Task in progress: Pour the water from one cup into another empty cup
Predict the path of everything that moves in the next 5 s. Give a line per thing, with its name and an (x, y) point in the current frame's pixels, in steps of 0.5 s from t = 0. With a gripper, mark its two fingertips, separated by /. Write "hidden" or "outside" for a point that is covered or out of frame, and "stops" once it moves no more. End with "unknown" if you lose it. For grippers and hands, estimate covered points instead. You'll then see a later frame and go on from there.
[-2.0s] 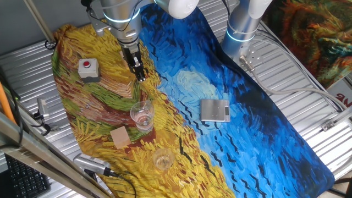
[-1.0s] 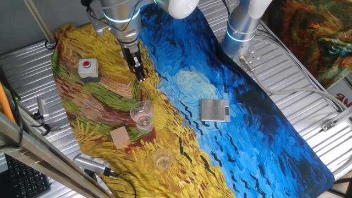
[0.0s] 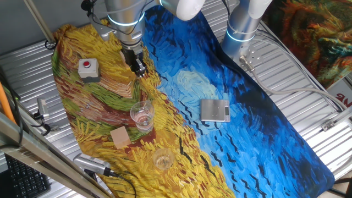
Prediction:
gripper: (140, 78)/(132, 69) (136, 75)/(135, 74) (136, 74)/(136, 74) (137, 73)/(137, 73) (141, 81)/(141, 81) (143, 83)/(143, 83) (144, 85)/(144, 85) (145, 87)/(145, 87) stops

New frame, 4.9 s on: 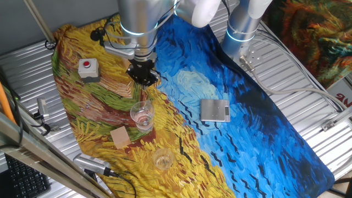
gripper: (144, 88)/(144, 88) (144, 88)/(144, 88) (144, 89)/(144, 89) (144, 89)/(144, 89) (145, 89)/(145, 89) (147, 89)/(147, 89) (152, 81)/(152, 81) (150, 84)/(150, 84) (146, 93)/(146, 93) stops

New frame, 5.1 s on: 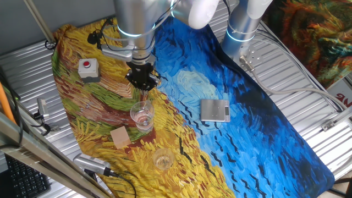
gripper: (144, 94)/(144, 94) (143, 94)/(143, 94) (144, 97)/(144, 97) (146, 97)/(143, 97) (148, 98)/(139, 97) (148, 101)/(138, 99) (148, 102)/(138, 101) stops

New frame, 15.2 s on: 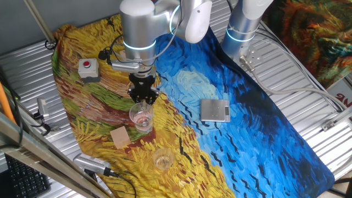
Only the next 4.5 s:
gripper: (147, 110)/(143, 109) (147, 110)/(144, 109) (148, 109)/(145, 109) (149, 109)/(146, 108) (151, 109)/(147, 108) (152, 109)/(149, 108) stops

